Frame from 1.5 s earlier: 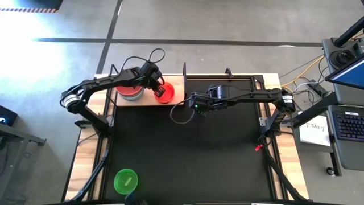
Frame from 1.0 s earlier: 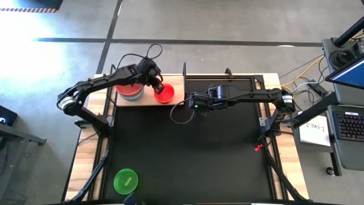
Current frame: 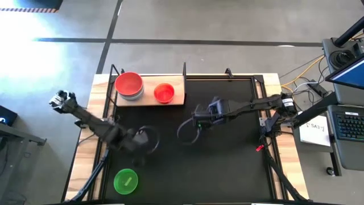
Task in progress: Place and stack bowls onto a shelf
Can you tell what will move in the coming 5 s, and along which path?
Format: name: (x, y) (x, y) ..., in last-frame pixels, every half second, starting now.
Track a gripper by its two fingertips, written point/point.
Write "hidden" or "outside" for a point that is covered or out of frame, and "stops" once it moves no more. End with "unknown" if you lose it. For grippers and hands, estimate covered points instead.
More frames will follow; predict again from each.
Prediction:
green translucent bowl: (126, 182) (126, 181) (126, 181) (126, 174) (133, 156) (149, 122) (158, 94) (161, 89) stops
left gripper: (142, 145)/(133, 147) (133, 163)/(125, 165) (124, 180)/(118, 183) (121, 177)/(117, 179) (128, 159)/(125, 160) (144, 123)/(141, 125) (153, 96)/(151, 98) (157, 91)/(154, 93) (157, 92)/(154, 93) (159, 91)/(153, 95) (159, 91)/(152, 96)
right gripper: (201, 124)/(199, 114) (202, 128)/(200, 119) (203, 133)/(200, 123) (204, 134)/(200, 124) (204, 133)/(201, 124) (208, 130)/(205, 120) (214, 126)/(213, 117) (217, 125)/(219, 116) stops

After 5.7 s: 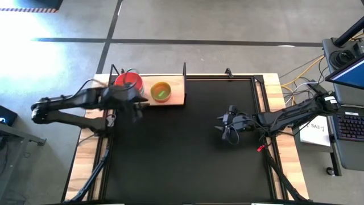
left gripper: (148, 100)/(149, 105) (144, 107)/(145, 112) (145, 116)/(147, 120) (147, 117)/(148, 121) (148, 117)/(149, 121) (148, 116)/(149, 120) (147, 114)/(148, 117) (144, 111)/(146, 114) (141, 108)/(142, 111) (139, 103)/(140, 106) (136, 97)/(138, 100)
right gripper: (214, 127)/(217, 118) (215, 129)/(217, 121) (215, 129)/(217, 122) (216, 129)/(217, 121) (216, 128)/(217, 121) (217, 128)/(218, 120) (220, 127)/(221, 119) (223, 125)/(224, 117) (227, 120)/(228, 113) (232, 113)/(233, 105) (238, 99)/(240, 91)

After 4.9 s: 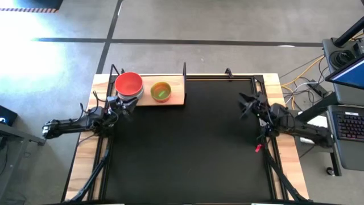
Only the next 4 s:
right gripper: (237, 101)/(239, 93) (242, 92)/(246, 86) stops

